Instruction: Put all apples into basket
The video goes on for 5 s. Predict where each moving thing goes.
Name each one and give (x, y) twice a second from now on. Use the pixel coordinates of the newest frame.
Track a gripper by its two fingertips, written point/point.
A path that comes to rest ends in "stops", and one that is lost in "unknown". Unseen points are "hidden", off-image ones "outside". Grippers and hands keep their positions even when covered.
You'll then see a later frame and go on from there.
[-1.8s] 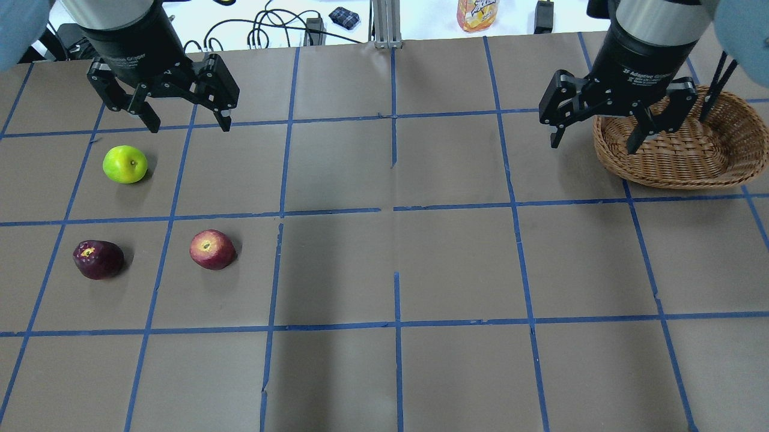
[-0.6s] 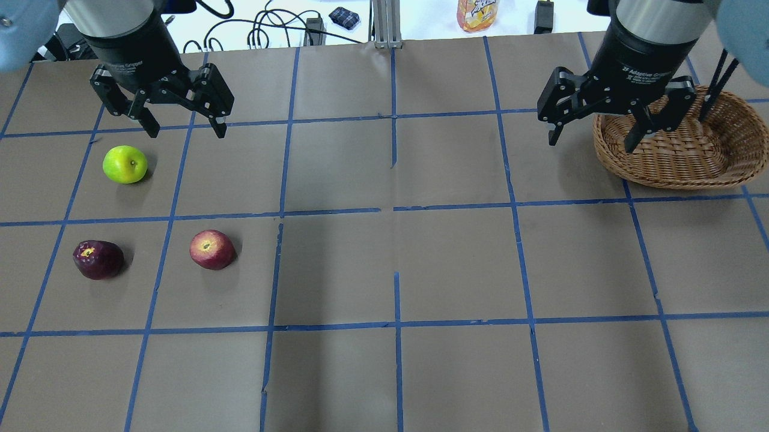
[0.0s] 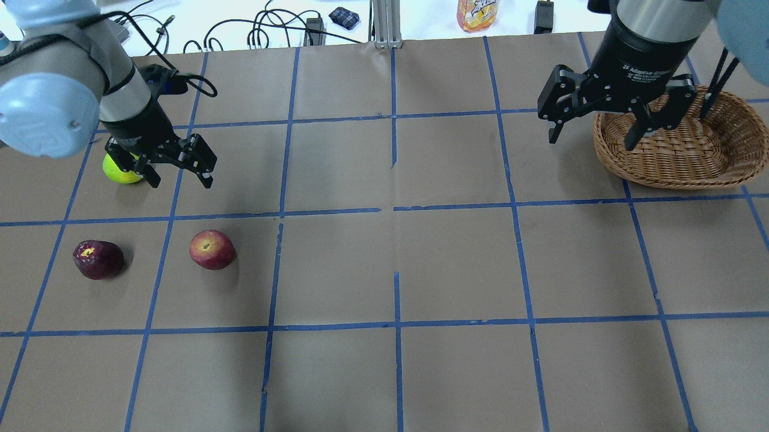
red apple: (213, 250) (213, 250) (213, 250) (235, 236) (315, 224) (387, 228) (395, 234) stops
robot's left gripper: (160, 183)/(208, 183) (176, 226)/(220, 225) (195, 251)/(236, 249) (207, 237)/(241, 236) (303, 221)/(338, 217) (372, 230)/(408, 225) (374, 232)/(418, 225) (282, 180)/(329, 180) (126, 176)/(176, 180) (47, 223)/(92, 227) (67, 242)/(106, 247)
robot's right gripper: (554, 139)/(623, 146) (554, 139)/(623, 146) (554, 140)/(624, 147) (554, 141)/(624, 147) (555, 140)/(625, 146) (556, 141)/(625, 146) (547, 151)/(612, 157) (536, 167)/(597, 173) (475, 178)/(529, 186) (418, 201)/(465, 213) (388, 215)/(431, 228)

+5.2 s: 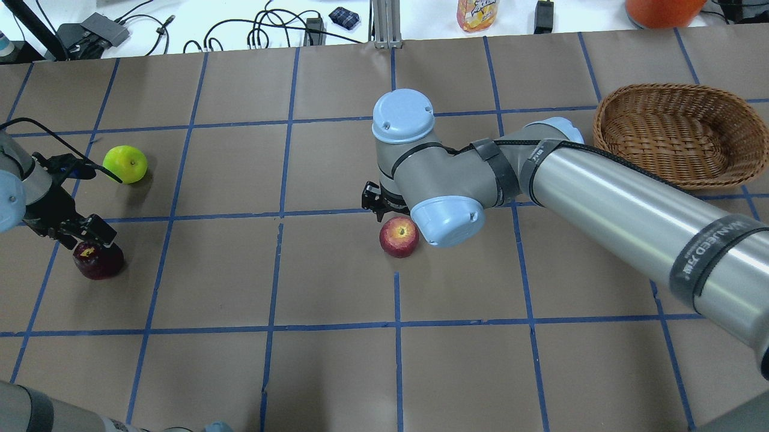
red apple: (399, 236) (399, 236) (398, 236) (401, 228) (475, 184) (610, 136) (671, 120) (684, 122) (678, 133) (672, 142) (672, 143)
dark purple apple: (99, 259) (96, 256) (106, 237) (158, 186) (265, 184) (364, 200) (400, 220) (408, 229) stops
robot's left gripper: (74, 246)/(112, 251) (77, 254)/(113, 257) (84, 235)/(115, 238) (138, 177)/(171, 181) (243, 176)/(282, 175) (353, 198)/(392, 193) (389, 222)/(427, 218) (381, 203)/(425, 198) (265, 156)/(311, 155) (127, 151)/(170, 154) (93, 161)/(127, 166)
robot's right gripper: (384, 219)/(427, 231) (383, 227)/(424, 238) (381, 235)/(421, 245) (381, 231)/(417, 240) (440, 182)/(480, 192) (599, 135)/(645, 137) (656, 121)/(699, 116) (662, 126)/(701, 119) (656, 138)/(693, 131) (652, 146)/(694, 139) (658, 135)/(702, 129)

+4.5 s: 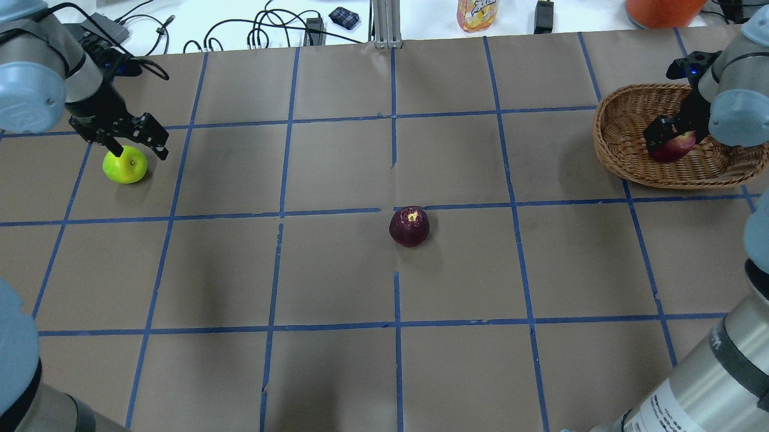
dark purple apple: (410, 226) (410, 226) (410, 226) (410, 226) (410, 226) (410, 226) (410, 226) (410, 220) (436, 183) (554, 131) (673, 107)
green apple: (125, 164) (125, 164) (125, 164) (126, 162) (136, 151) (166, 156) (196, 161) (224, 165) (253, 173) (308, 192) (358, 207)
robot's left gripper: (125, 152)/(166, 155) (92, 160)/(126, 166) (97, 161)/(127, 166) (113, 162)/(140, 165) (126, 150)/(149, 151) (173, 151)/(202, 147) (200, 162)/(232, 157) (208, 166)/(240, 160) (236, 175)/(270, 169) (289, 196)/(325, 188) (345, 213)/(381, 203)
robot's right gripper: (652, 146)/(694, 139) (658, 133)/(703, 127) (576, 100)/(625, 103) (445, 139)/(493, 150) (397, 194)/(443, 206) (387, 214)/(430, 225) (389, 227)/(431, 237) (391, 227)/(427, 235) (406, 186)/(443, 197) (537, 121)/(579, 131) (673, 106)/(718, 105)

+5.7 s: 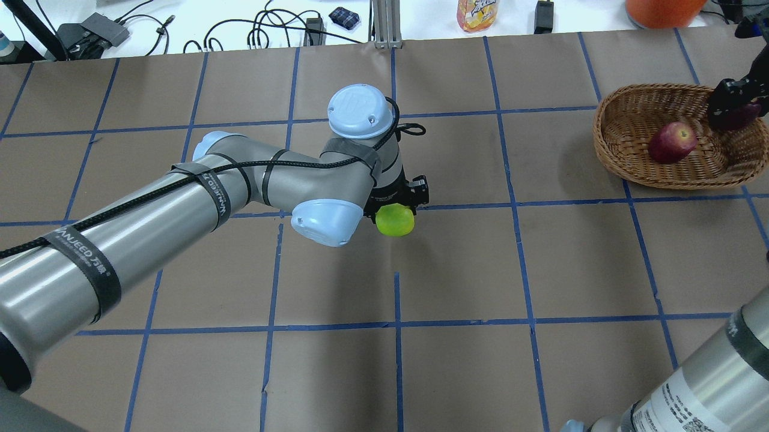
dark purple apple: (734, 112) (723, 126) (713, 140) (714, 141) (716, 143) hidden hidden (716, 143) stops
green apple: (394, 217) (403, 223) (407, 227) (407, 227) (407, 227) (407, 227) (407, 227) (407, 227) (407, 227) (411, 216) (416, 203)
robot's left gripper: (376, 219)/(411, 211) (386, 223)/(421, 216) (360, 179)/(404, 168) (312, 134)/(363, 128) (223, 113)/(282, 115) (153, 118)/(216, 116) (163, 122)/(223, 119) stops
robot's right gripper: (717, 117)/(758, 111) (707, 132)/(745, 127) (702, 139)/(746, 134) (722, 134)/outside (635, 125)/(685, 127) (494, 139)/(544, 144) (406, 175)/(452, 176) (392, 203)/(436, 202) (387, 217)/(431, 215) (388, 228)/(430, 226) (390, 221)/(426, 219)

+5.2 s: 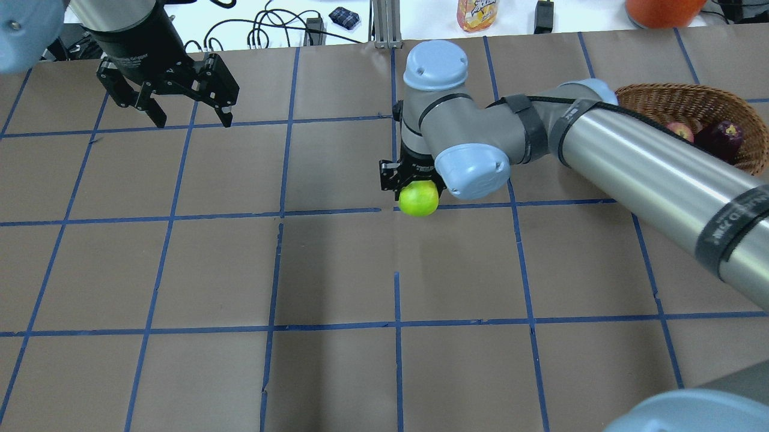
green apple: (418, 197) (527, 125) (636, 106) (655, 125) (650, 138) (644, 143) (638, 147) stops
robot's right gripper: (400, 198)/(436, 197) (511, 119)/(550, 119) (614, 105)/(654, 104) (634, 125)/(673, 123) (628, 139)/(666, 137) (622, 145)/(666, 143) (634, 135)/(682, 133) (654, 125)/(713, 128) (626, 137)/(692, 147) (552, 163)/(618, 173) (539, 166)/(606, 173)

